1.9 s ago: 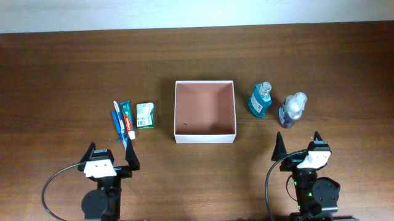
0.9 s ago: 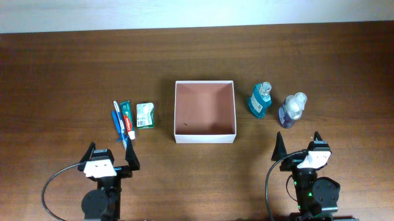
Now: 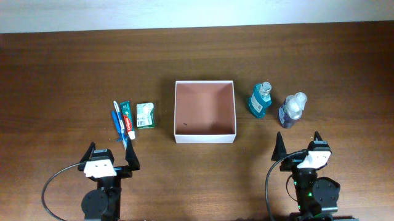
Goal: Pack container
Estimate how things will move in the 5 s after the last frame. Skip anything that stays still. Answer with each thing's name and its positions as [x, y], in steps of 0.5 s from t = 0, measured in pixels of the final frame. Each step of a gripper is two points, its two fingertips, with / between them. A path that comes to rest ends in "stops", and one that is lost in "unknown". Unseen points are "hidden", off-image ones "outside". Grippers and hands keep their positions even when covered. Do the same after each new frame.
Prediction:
robot's right gripper: [280, 133]/[312, 133] [280, 133]/[312, 133] [280, 133]/[312, 133] [280, 133]/[312, 133] [278, 133]/[310, 132] [296, 112]/[334, 114] [294, 90]/[331, 91] [289, 92]/[319, 92] [289, 99]/[315, 99] [290, 97]/[310, 98] [291, 97]/[308, 97]

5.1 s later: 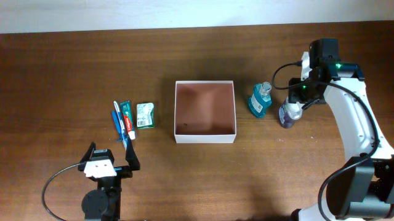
clear pump bottle with purple liquid: [292, 110] [292, 110] [296, 109] [300, 107] [299, 102] [277, 90] [254, 80] [228, 84] [214, 88] [216, 89] [223, 93]
robot's right gripper: [291, 96]/[308, 97] [291, 96]/[303, 97] [292, 98]/[302, 99] [293, 100]/[300, 101] [307, 83]/[314, 83] [297, 63]/[305, 63] [244, 55]/[252, 53] [216, 62]/[223, 60] [205, 69]/[212, 67] [209, 70]/[216, 69] [216, 76]/[223, 75]

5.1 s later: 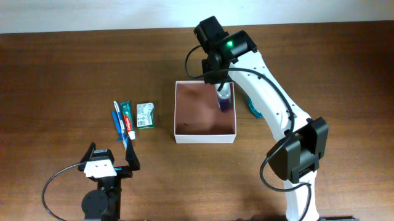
robot's right gripper: [217, 76]/[224, 75] [220, 78]/[227, 78] [221, 76]/[228, 76] [219, 78]/[229, 77] [216, 77]/[232, 76] [221, 55]/[243, 51] [269, 64]/[289, 62] [272, 70]/[285, 67] [264, 85]/[277, 82] [259, 88]/[272, 86] [258, 85]/[270, 82]

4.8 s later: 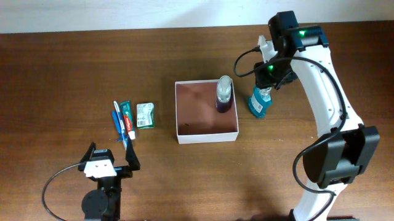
robot's right gripper: [258, 85]/[270, 82] [258, 85]/[270, 83] [253, 88]/[265, 85] [253, 87]/[265, 84] [253, 87]/[265, 84] [254, 91]/[266, 88] [257, 90]/[269, 87] [260, 90]/[271, 87] [258, 89]/[271, 85] [259, 89]/[270, 85] [259, 95]/[270, 93]

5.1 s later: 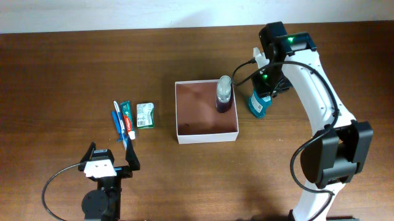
teal mouthwash bottle: [260, 101] [260, 101] [261, 102] [265, 96] [253, 97] [238, 101] [230, 106] [230, 110] [231, 110] [226, 113] [218, 118]
robot's right gripper: [259, 95]/[269, 92] [259, 93]/[268, 91] [260, 94]/[266, 92] [266, 87]/[273, 86] [254, 87]/[260, 86] [238, 92]/[244, 91] [225, 97]/[232, 96] [228, 99]/[234, 98] [229, 97]/[235, 96] [228, 102]/[234, 101] [226, 103]/[237, 102]

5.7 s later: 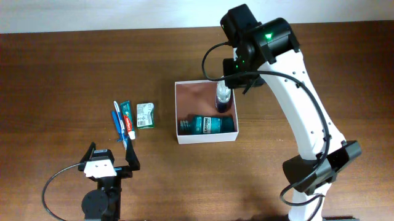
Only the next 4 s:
robot's left gripper: [95, 143]/[128, 139] [95, 143]/[128, 139] [95, 143]/[128, 139] [95, 143]/[128, 139] [95, 143]/[128, 139] [82, 139]/[117, 132] [105, 81]/[140, 90] [128, 95]/[155, 98] [130, 111]/[156, 109]
robot's right gripper: [233, 82]/[246, 81] [266, 70]/[289, 71] [321, 65]/[355, 78] [327, 66]/[362, 79] stops

